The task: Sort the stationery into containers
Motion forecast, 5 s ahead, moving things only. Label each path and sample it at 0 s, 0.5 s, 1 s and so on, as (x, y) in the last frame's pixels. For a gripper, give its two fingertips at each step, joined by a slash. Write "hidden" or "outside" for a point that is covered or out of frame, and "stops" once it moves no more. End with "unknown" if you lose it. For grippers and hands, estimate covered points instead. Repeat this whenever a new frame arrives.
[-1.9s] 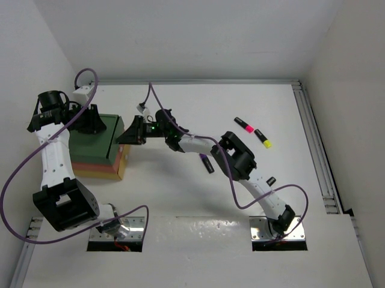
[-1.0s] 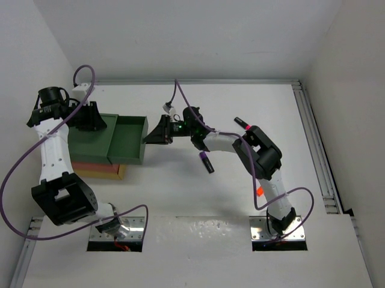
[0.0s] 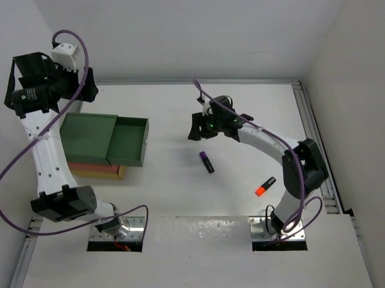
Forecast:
purple highlighter: (206, 162) (206, 162) (206, 162) (203, 159) (185, 136) (160, 115) (145, 122) (141, 121) (130, 126) (126, 132) (132, 138)
robot's left gripper: (73, 84)/(97, 89) (74, 95)/(102, 101) (73, 107)/(101, 111) (73, 113)/(100, 116) (94, 116)/(117, 119) (128, 100)/(140, 100) (132, 99)/(143, 98) (138, 103)/(142, 103) (136, 106)/(139, 106) (129, 118)/(132, 119) (134, 124)/(137, 124)
robot's right gripper: (190, 137)/(199, 135) (212, 160)/(223, 157) (206, 164)/(216, 161) (206, 162)/(207, 162) (183, 126)/(185, 125) (159, 115)/(161, 114) (145, 121)/(147, 120) (138, 119)/(141, 119) (143, 122)/(150, 120) (201, 111)/(209, 111) (224, 116)/(233, 116)

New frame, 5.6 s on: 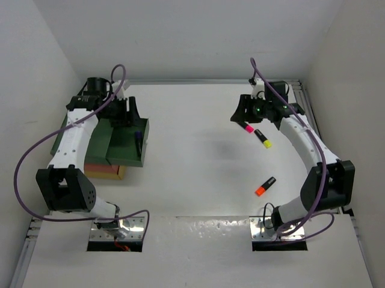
pink highlighter: (244, 125) (244, 125) (244, 125) (244, 125) (234, 127) (209, 133) hidden hidden hidden hidden (129, 131)
robot's left gripper: (131, 125)/(143, 124) (123, 92)/(139, 98) (124, 98)/(140, 108) (125, 100)/(140, 110) (129, 104)/(143, 115) (161, 114)/(167, 134) (187, 132)/(185, 152) (186, 136)/(184, 150) (179, 139)/(179, 143) (131, 131)/(134, 133) (128, 138)/(132, 138)
robot's right gripper: (232, 119)/(241, 119) (234, 117)/(242, 112) (244, 123)/(252, 118) (244, 130)/(250, 126) (244, 134)/(246, 133) (208, 138)/(210, 137) (193, 142)/(195, 142) (191, 148)/(192, 148) (194, 135)/(197, 134) (216, 115)/(220, 116) (224, 119)/(230, 120)

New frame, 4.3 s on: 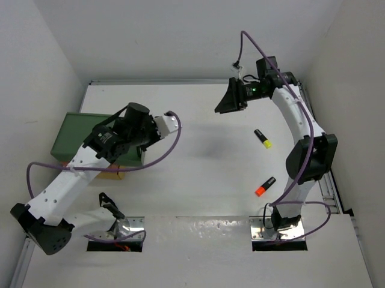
pink highlighter: hidden (128, 125) (129, 140) (125, 148) (125, 148) (125, 148) (125, 148) hidden hidden hidden (125, 149)
yellow highlighter: (263, 139) (263, 139) (263, 139) (263, 139) (263, 138) (250, 136) (242, 136) hidden hidden hidden (132, 131)
robot's left gripper: (154, 133)/(156, 136) (124, 133)/(127, 133) (126, 139)/(134, 139) (125, 113)/(139, 116) (134, 103)/(149, 112) (139, 104)/(153, 115) (173, 130)/(175, 151) (190, 141)/(187, 159) (190, 147)/(187, 157) (169, 139)/(169, 142) (130, 135)/(133, 136)
robot's right gripper: (215, 111)/(219, 112) (219, 117)/(224, 118) (234, 122)/(241, 122) (254, 128)/(263, 126) (264, 142)/(271, 139) (264, 143)/(267, 141) (213, 148)/(214, 148) (196, 153)/(197, 153) (192, 155)/(193, 156) (211, 132)/(213, 135) (229, 139)/(233, 141)

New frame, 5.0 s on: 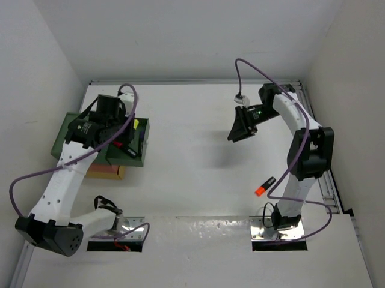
yellow highlighter: (132, 131) (133, 137) (133, 143) (134, 148) stops
orange highlighter: (265, 187) (265, 187) (265, 187) (265, 186) (255, 173) (236, 146) (211, 122) (175, 109) (163, 106) (139, 109) (132, 134)
robot's left gripper: (130, 135)/(133, 136) (124, 139)/(135, 139) (137, 120)/(150, 129) (139, 118)/(151, 128) (139, 118)/(151, 128) (142, 112)/(154, 121) (157, 106)/(167, 110) (164, 100)/(173, 103) (168, 100)/(171, 101) (136, 102)/(139, 103) (129, 128)/(133, 128)
robot's right gripper: (229, 139)/(233, 141) (256, 160)/(262, 156) (273, 186)/(272, 174) (267, 184)/(263, 171) (265, 187)/(262, 181) (254, 166)/(253, 162) (212, 126)/(214, 124) (173, 113)/(175, 111) (165, 113)/(168, 111) (186, 107)/(192, 103) (189, 115)/(195, 111)

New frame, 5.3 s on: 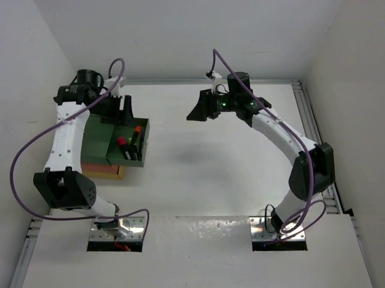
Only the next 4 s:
green drawer: (125, 142) (125, 142) (125, 142) (124, 142) (122, 142) (112, 141) (99, 140) (97, 139) (95, 139)
pink highlighter: (125, 149) (124, 149) (124, 149) (123, 149) (120, 149) (113, 149) hidden hidden hidden
yellow highlighter: (134, 149) (133, 150) (132, 151) (132, 151) (128, 151) (121, 150) hidden hidden hidden
orange highlighter: (135, 137) (136, 136) (137, 136) (136, 136) (133, 136) (126, 135) hidden hidden hidden
robot's left gripper: (122, 123)/(135, 125) (102, 104)/(106, 105) (96, 127)/(102, 128) (94, 136)/(106, 139) (91, 134)/(110, 139) (92, 134)/(110, 139) (93, 133)/(111, 139) (93, 132)/(111, 137) (87, 125)/(109, 129)
robot's right gripper: (187, 118)/(194, 115) (173, 126)/(174, 125) (164, 137)/(164, 137) (151, 139)/(151, 139) (146, 139)/(146, 139) (134, 139)/(135, 139) (124, 141)/(126, 141) (118, 140)/(123, 140) (125, 138)/(131, 138)

